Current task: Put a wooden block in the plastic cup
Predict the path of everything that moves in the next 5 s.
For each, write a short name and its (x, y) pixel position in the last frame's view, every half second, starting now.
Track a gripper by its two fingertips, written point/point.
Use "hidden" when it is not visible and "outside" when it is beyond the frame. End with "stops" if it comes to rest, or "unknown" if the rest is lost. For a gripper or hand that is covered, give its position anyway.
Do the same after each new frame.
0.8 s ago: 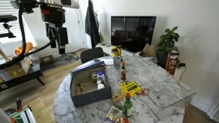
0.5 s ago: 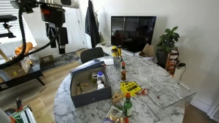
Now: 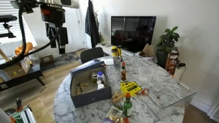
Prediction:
gripper: (63, 54)/(55, 49) (63, 54)/(55, 49) (64, 54)/(56, 48) (93, 64)/(85, 59) (100, 87)/(93, 78) (106, 90)/(98, 82) (109, 102)/(102, 93) (112, 101)/(105, 92) (117, 105)/(110, 95) (118, 103)/(113, 92) (119, 104)/(115, 95)

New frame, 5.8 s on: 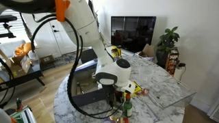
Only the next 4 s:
wooden block: hidden hidden hidden hidden hidden hidden (123, 79) (131, 72) (139, 65)
gripper: (117, 101)/(117, 100) (116, 95)/(116, 94) (117, 96)/(115, 93) (120, 101)/(115, 92) (121, 102)/(118, 95) (121, 97)/(120, 95) (126, 78)/(124, 77) (138, 58)/(136, 57) (145, 64)/(144, 63)

